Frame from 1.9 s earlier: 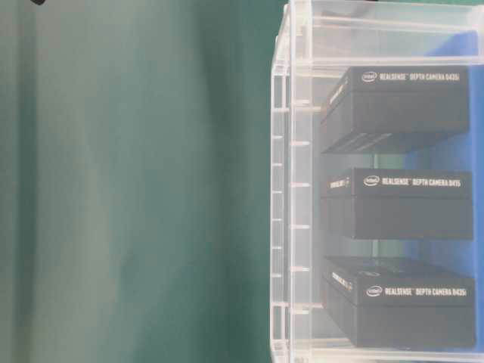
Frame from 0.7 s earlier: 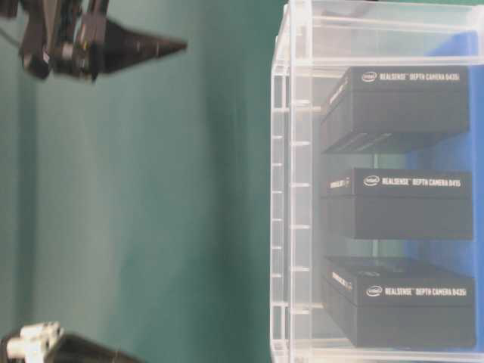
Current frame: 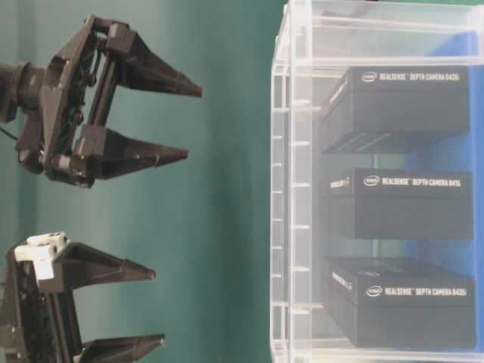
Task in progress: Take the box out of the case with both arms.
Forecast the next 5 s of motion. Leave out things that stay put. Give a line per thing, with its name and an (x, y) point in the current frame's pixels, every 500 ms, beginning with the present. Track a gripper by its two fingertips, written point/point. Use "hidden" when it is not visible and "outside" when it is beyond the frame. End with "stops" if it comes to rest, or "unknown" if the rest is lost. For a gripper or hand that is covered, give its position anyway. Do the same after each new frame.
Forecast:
right gripper: (188, 154)/(201, 93) (191, 160)/(204, 99) (194, 163)/(207, 103) (196, 164)/(209, 103) (197, 164)/(210, 103) (199, 164)/(212, 104) (202, 165)/(214, 104) (205, 165)/(216, 104) (212, 164)/(222, 103) (249, 154)/(253, 93) (300, 152)/(303, 96)
left gripper: (155, 275)/(164, 338) (166, 259)/(175, 323) (174, 249)/(182, 313) (175, 248)/(183, 312) (177, 247)/(185, 311) (178, 246)/(186, 310) (179, 247)/(186, 311) (180, 248)/(187, 312) (195, 251)/(201, 316) (233, 254)/(237, 319) (284, 257)/(287, 321)

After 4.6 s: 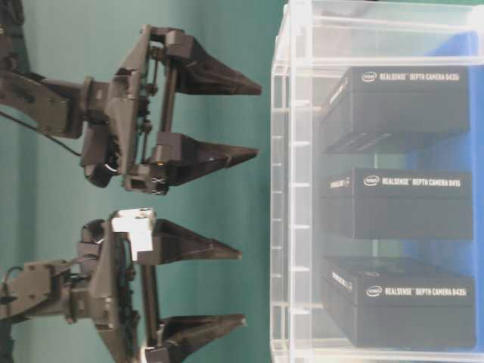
black RealSense D435i box: (393, 110) (394, 112) (394, 113) (394, 113) (394, 113) (394, 113) (396, 110) (396, 110) (349, 106) (246, 103) (184, 104)
black RealSense D435i box: (396, 301) (396, 301) (396, 301) (396, 301) (396, 301) (396, 301) (398, 302) (397, 302) (335, 296) (225, 302) (161, 310)
right gripper: (258, 152)/(262, 91) (311, 152)/(313, 98) (342, 152)/(345, 103) (342, 152)/(345, 103) (342, 150)/(344, 100) (344, 149)/(345, 94) (352, 148)/(354, 89) (352, 148)/(354, 89) (301, 145)/(306, 88) (208, 142)/(215, 86) (152, 140)/(160, 84)
left gripper: (242, 255)/(246, 320) (295, 257)/(298, 322) (341, 260)/(343, 324) (347, 260)/(349, 324) (347, 259)/(349, 324) (347, 260)/(349, 324) (351, 266)/(353, 321) (349, 267)/(351, 322) (285, 260)/(288, 317) (177, 267)/(181, 327) (116, 279)/(121, 340)

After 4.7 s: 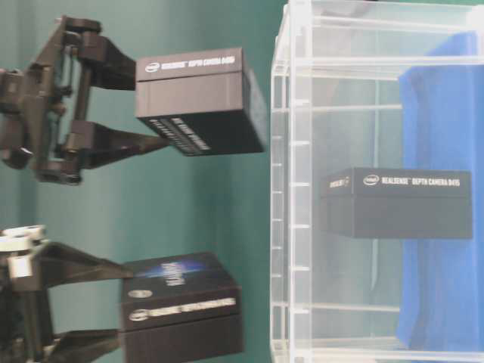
black RealSense D435i box: (201, 103) (173, 104) (145, 106) (139, 105) (138, 104) (138, 102) (127, 82) (101, 50) (89, 35) stops
black RealSense D435i box: (180, 307) (150, 312) (120, 317) (113, 318) (113, 317) (112, 317) (89, 325) (60, 347) (51, 358) (54, 359) (56, 360)
right gripper: (170, 141)/(178, 85) (140, 139)/(149, 83) (111, 137)/(121, 81) (104, 136)/(114, 80) (103, 136)/(113, 79) (102, 135)/(112, 78) (85, 123)/(90, 61) outside outside outside outside
left gripper: (134, 273)/(139, 334) (106, 282)/(110, 344) (78, 291)/(82, 353) (71, 292)/(75, 355) (70, 292)/(73, 355) (69, 291)/(72, 354) (37, 295)/(36, 359) outside outside outside outside

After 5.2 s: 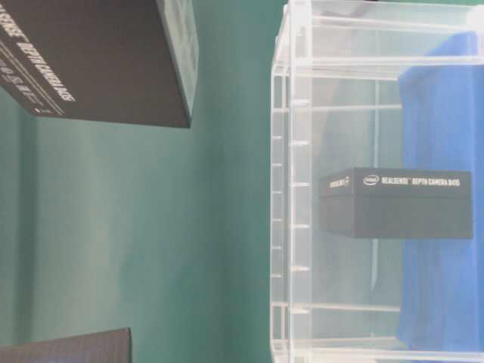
black RealSense D435i box: (90, 34) (168, 34) (249, 36) (341, 46) (434, 56) (472, 67) (475, 77) (478, 85) stops
black RealSense D435i box: (57, 360) (149, 359) (223, 358) hidden hidden hidden hidden hidden hidden hidden hidden
right gripper: outside outside (171, 75)/(169, 0) (302, 73)/(300, 0) (432, 71)/(432, 0) (482, 75)/(482, 0) (482, 83)/(482, 0) (441, 85)/(440, 0) (254, 67)/(248, 0) (99, 61)/(94, 0) (41, 55)/(37, 0)
left gripper: outside outside (143, 361)/(140, 361) (273, 361)/(271, 361) (402, 361)/(402, 361) (454, 361)/(454, 361) (454, 361)/(454, 361) (413, 361)/(412, 361) (234, 361)/(232, 361) (91, 356)/(87, 361) (37, 356)/(33, 361)

